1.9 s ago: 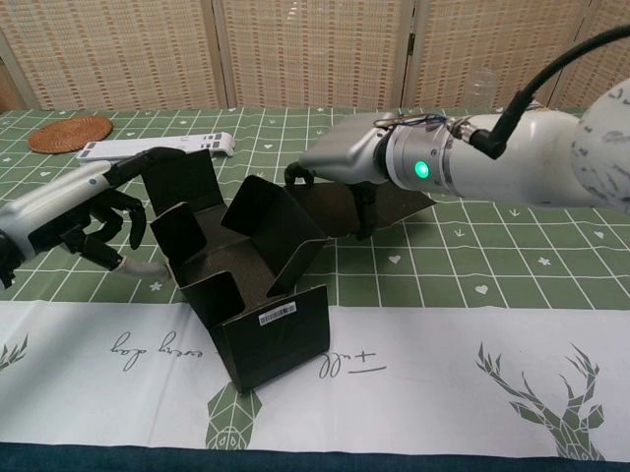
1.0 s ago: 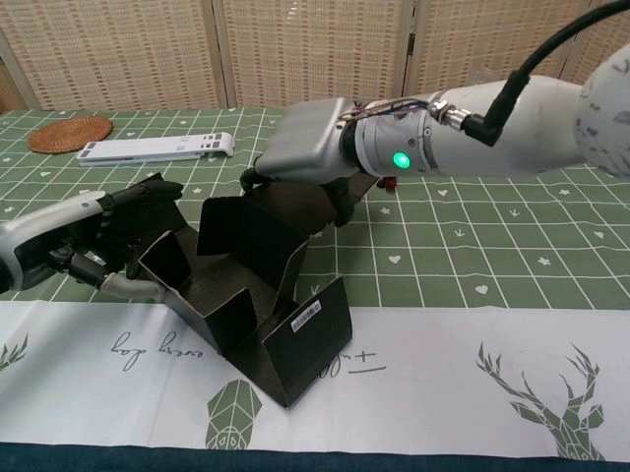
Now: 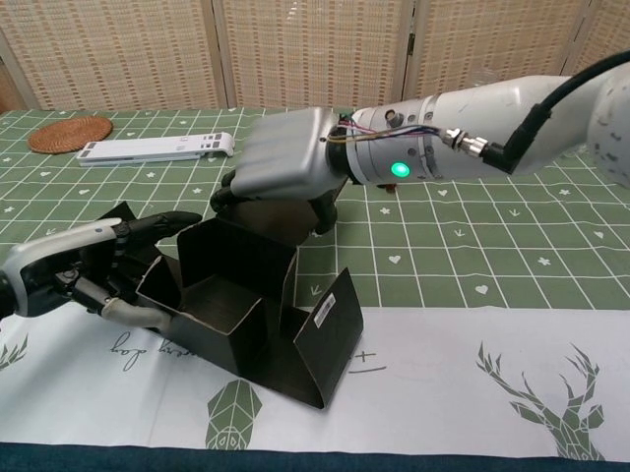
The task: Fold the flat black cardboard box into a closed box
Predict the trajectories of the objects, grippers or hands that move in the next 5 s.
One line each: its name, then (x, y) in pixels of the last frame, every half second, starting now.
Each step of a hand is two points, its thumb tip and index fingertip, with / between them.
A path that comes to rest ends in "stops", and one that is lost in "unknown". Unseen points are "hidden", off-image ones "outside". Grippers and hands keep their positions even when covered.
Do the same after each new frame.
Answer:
black cardboard box: (234, 293) (222, 300) (212, 304) (202, 304) (207, 285) (210, 292) (207, 290) (196, 267) (162, 199) (138, 144) (143, 160)
left robot hand: (168, 321)/(202, 218) (165, 330)/(201, 232) (164, 333)/(194, 239) (164, 337)/(192, 247) (161, 329)/(190, 241) (165, 341)/(194, 252) (161, 329)/(193, 246) (145, 295)/(179, 223) (100, 209)/(133, 162) (70, 136)/(103, 113) (75, 158)/(106, 124)
right robot hand: (318, 231)/(216, 208) (306, 235)/(199, 217) (291, 233)/(179, 218) (274, 229)/(190, 215) (268, 223)/(156, 192) (282, 232)/(173, 186) (283, 207)/(170, 137) (318, 180)/(215, 92) (373, 168)/(285, 56) (354, 229)/(262, 81) (283, 213)/(180, 50)

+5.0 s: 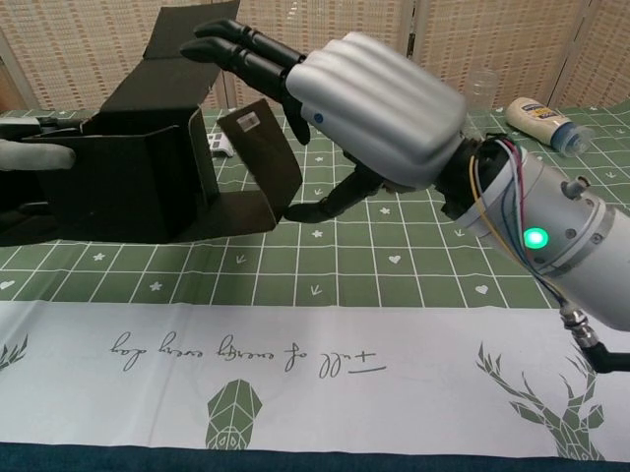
black cardboard box: (143, 160) (159, 214) (170, 243) (173, 263) (178, 267) (183, 268) (187, 270) (189, 270) (199, 270) (207, 268) (207, 270)
left robot hand: (75, 158)/(106, 124) (116, 229)/(148, 175) (136, 277)/(168, 205) (143, 309)/(178, 228) (144, 324)/(182, 234) (148, 326)/(185, 234) (153, 331)/(191, 235) (153, 334)/(194, 237) (155, 334)/(197, 238) (157, 327)/(200, 236) (159, 324)/(202, 235)
right robot hand: (283, 213)/(180, 50) (288, 256)/(166, 137) (272, 282)/(152, 185) (254, 297)/(128, 215) (243, 299)/(118, 223) (241, 301)/(149, 250) (243, 308)/(156, 268) (245, 315)/(170, 282) (244, 320)/(184, 294) (247, 326)/(190, 297) (253, 319)/(190, 287)

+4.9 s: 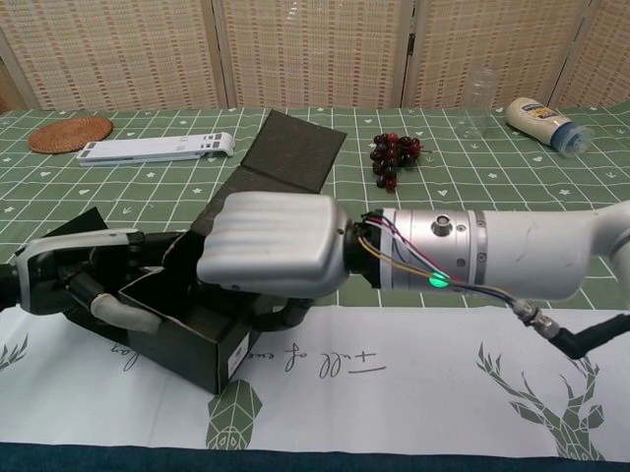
black cardboard box: (207, 269) (207, 271) (207, 272) (208, 270) (200, 267) (181, 268) (172, 269) (172, 269) (172, 269) (200, 233) (240, 188)
left robot hand: (159, 324)/(202, 237) (159, 320)/(202, 229) (153, 315)/(194, 218) (120, 293)/(174, 202) (98, 277)/(156, 189) (83, 271)/(142, 183) (82, 267)/(143, 180) (86, 267)/(148, 178) (77, 264)/(141, 175) (71, 244)/(129, 156) (64, 218)/(111, 129)
right robot hand: (250, 324)/(192, 295) (266, 300)/(184, 256) (295, 275)/(185, 217) (363, 272)/(267, 202) (355, 253)/(276, 183) (302, 228)/(239, 160) (318, 258)/(267, 162) (299, 315)/(275, 217) (259, 324)/(246, 226) (272, 291)/(265, 200) (301, 247)/(303, 164)

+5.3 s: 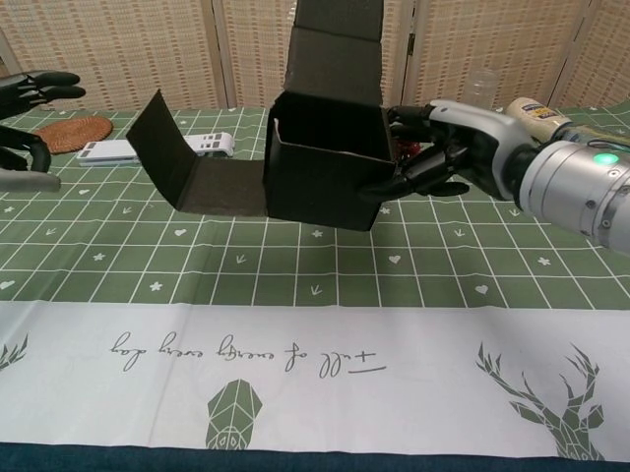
black cardboard box: (295, 138) (295, 132) (271, 147) (270, 162) (265, 187) (263, 214) (267, 227) (270, 227) (268, 233) (265, 238) (268, 240)
left robot hand: (60, 183)/(86, 92) (99, 192)/(103, 95) (157, 182)/(164, 79) (159, 179)/(166, 61) (176, 207)/(188, 96) (196, 245)/(218, 152) (207, 271)/(234, 188) (215, 286)/(245, 210) (217, 299)/(246, 231) (217, 312)/(244, 249) (220, 325)/(242, 260)
right robot hand: (358, 193)/(369, 118) (356, 187)/(374, 116) (320, 210)/(337, 136) (309, 234)/(324, 151) (302, 259)/(314, 176) (296, 284)/(306, 203) (297, 300)/(305, 218) (300, 305)/(307, 220) (300, 311)/(308, 220) (302, 316)/(308, 216) (308, 322)/(310, 216)

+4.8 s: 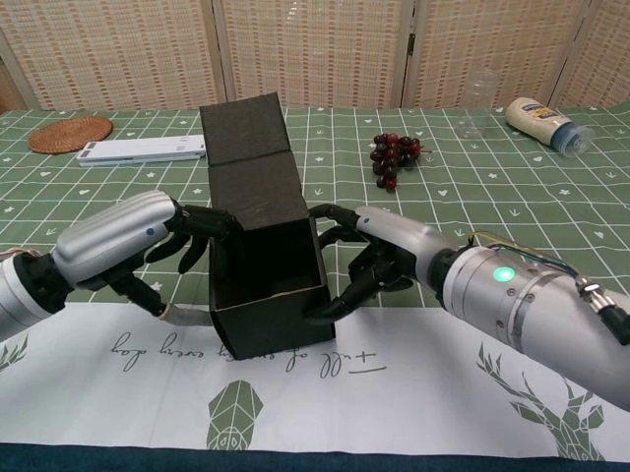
black cardboard box: (265, 238) (273, 242) (277, 244) (275, 244) (285, 228) (285, 220) (278, 226) (278, 226) (278, 226) (273, 228) (272, 228)
left robot hand: (219, 319)/(242, 256) (222, 334)/(241, 266) (225, 338)/(246, 270) (223, 338)/(243, 270) (210, 315)/(258, 234) (192, 277)/(234, 152) (167, 243)/(192, 114) (154, 217)/(168, 98) (136, 211)/(147, 98) (118, 222)/(129, 111) (117, 276)/(150, 179)
right robot hand: (304, 318)/(306, 214) (314, 327)/(315, 219) (316, 329)/(319, 221) (314, 328)/(317, 221) (321, 312)/(327, 208) (321, 300)/(328, 201) (317, 300)/(322, 200) (354, 237)/(351, 124) (363, 233)/(348, 121) (322, 265)/(301, 148) (350, 193)/(330, 62)

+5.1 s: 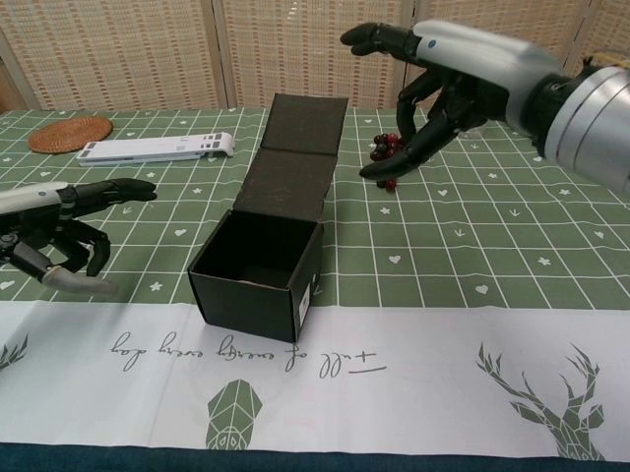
black cardboard box: (273, 228) (273, 228) (273, 228) (273, 225) (272, 208) (275, 197) (293, 202) (284, 227) (283, 245) stops
left robot hand: (117, 289)/(156, 196) (176, 307)/(212, 218) (208, 300)/(238, 217) (222, 299)/(246, 222) (222, 283)/(244, 205) (212, 283)/(240, 191) (229, 299)/(256, 202) (245, 285)/(263, 197) (253, 278)/(258, 199) (251, 283)/(256, 206) (251, 289)/(251, 209)
right robot hand: (359, 173)/(341, 39) (402, 160)/(390, 30) (418, 166)/(407, 39) (425, 167)/(417, 45) (419, 170)/(421, 62) (379, 169)/(389, 84) (349, 141)/(340, 64) (283, 148)/(290, 59) (285, 193)/(272, 98) (294, 225)/(263, 130) (302, 237)/(262, 142)

